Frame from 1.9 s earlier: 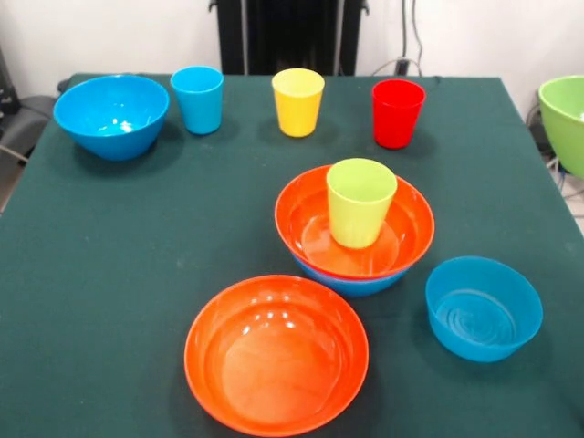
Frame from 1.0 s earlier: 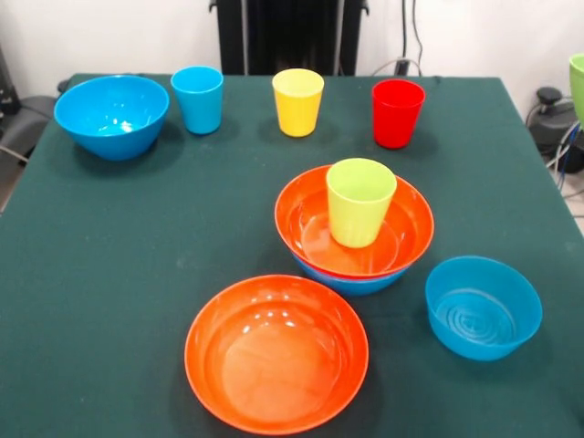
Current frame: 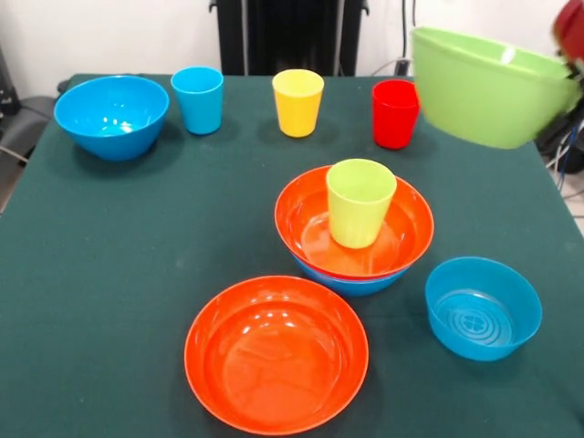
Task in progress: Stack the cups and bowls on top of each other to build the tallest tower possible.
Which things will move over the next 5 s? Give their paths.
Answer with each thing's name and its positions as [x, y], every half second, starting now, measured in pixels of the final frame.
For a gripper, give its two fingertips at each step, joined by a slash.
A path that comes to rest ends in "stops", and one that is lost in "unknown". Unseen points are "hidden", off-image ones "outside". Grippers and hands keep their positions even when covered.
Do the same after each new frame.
green bowl: [494, 88] [424, 136] [415, 164] [423, 156] [437, 149] [445, 145] [438, 143] [418, 144] [412, 145] [404, 143] [396, 141]
robot gripper: [536, 117]/[543, 146] [460, 170]/[470, 196] [445, 203]/[454, 225] [451, 198]/[459, 220] [463, 193]/[471, 216] [472, 189]/[479, 213] [466, 187]/[473, 211] [449, 187]/[457, 209] [445, 186]/[455, 208] [437, 184]/[447, 207] [429, 183]/[439, 205]

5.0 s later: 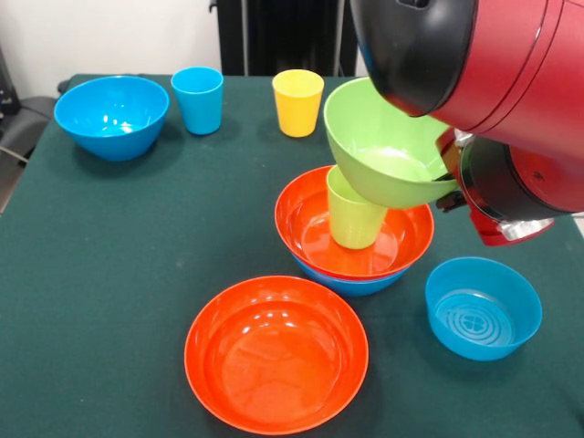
green bowl: [396, 141] [394, 141] [386, 142] [370, 143] [357, 134] [378, 96] [392, 81] [373, 83] [366, 88] [359, 103] [351, 120]
robot gripper: [429, 183]/[439, 205] [427, 183]/[437, 205] [418, 183]/[428, 205] [403, 183]/[413, 205] [395, 174]/[405, 196] [412, 137]/[422, 160] [426, 119]/[435, 144] [407, 122]/[416, 146] [400, 128]/[410, 150] [394, 142]/[403, 163] [385, 156]/[395, 177]

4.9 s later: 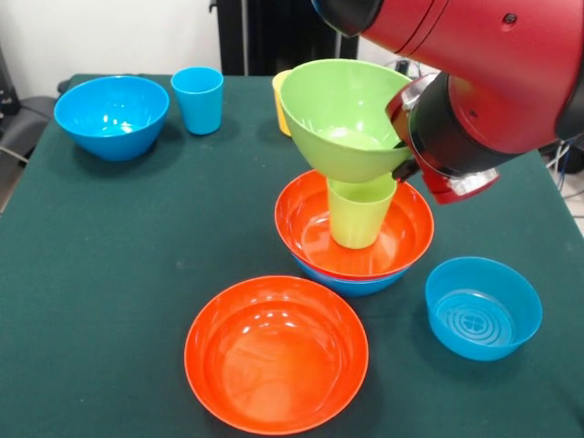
green bowl: [351, 120] [350, 123] [350, 125] [352, 125] [358, 125] [361, 126] [363, 126] [365, 127] [374, 134] [380, 142] [374, 142]
robot gripper: [385, 155]/[395, 177] [384, 157]/[393, 179] [384, 158]/[393, 181] [387, 158]/[396, 181] [393, 158]/[402, 181] [396, 159]/[405, 182] [398, 159]/[407, 182] [402, 160]/[411, 182] [414, 164]/[423, 187] [421, 172]/[431, 194] [413, 172]/[423, 195]

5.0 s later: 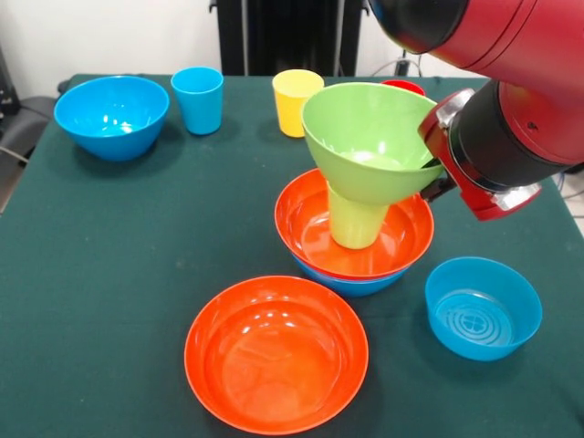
green bowl: [374, 142] [368, 142] [363, 142] [364, 143] [366, 143] [368, 151] stops
robot gripper: [413, 172]/[423, 195] [407, 173]/[417, 196] [402, 173]/[412, 196] [404, 173]/[413, 196] [405, 173]/[414, 196] [400, 172]/[419, 202] [394, 168]/[422, 209] [392, 166]/[423, 212] [391, 166]/[422, 212] [392, 170]/[425, 216] [399, 174]/[434, 222]

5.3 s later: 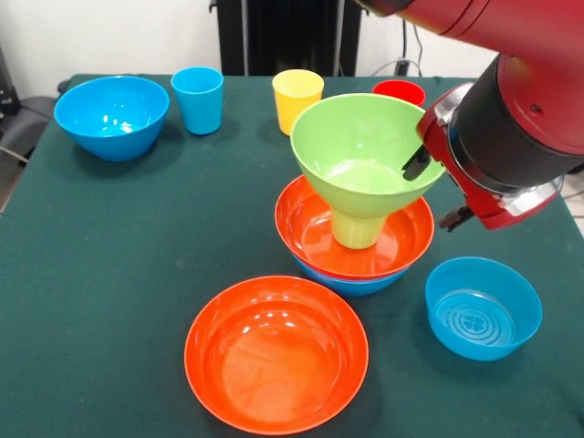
robot gripper: [405, 175]/[442, 224] [426, 168]/[464, 220] [448, 156]/[485, 210] [475, 152]/[512, 208] [493, 191]/[534, 249] [499, 248]/[543, 307] [489, 267]/[530, 323] [483, 271]/[523, 327] [501, 273]/[535, 327] [531, 270]/[560, 322] [532, 268]/[558, 317]

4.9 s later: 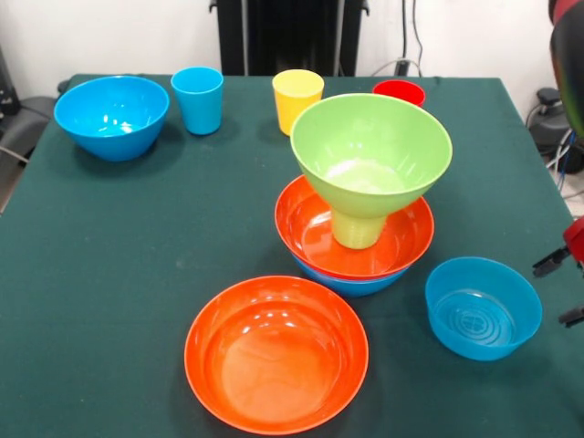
robot gripper: [535, 271]/[561, 320] [522, 254]/[547, 304] outside outside outside [550, 0]/[573, 26] [465, 0]/[482, 12] [381, 0]/[391, 10] [383, 5]/[391, 32] [360, 2]/[368, 26] [336, 0]/[345, 14]

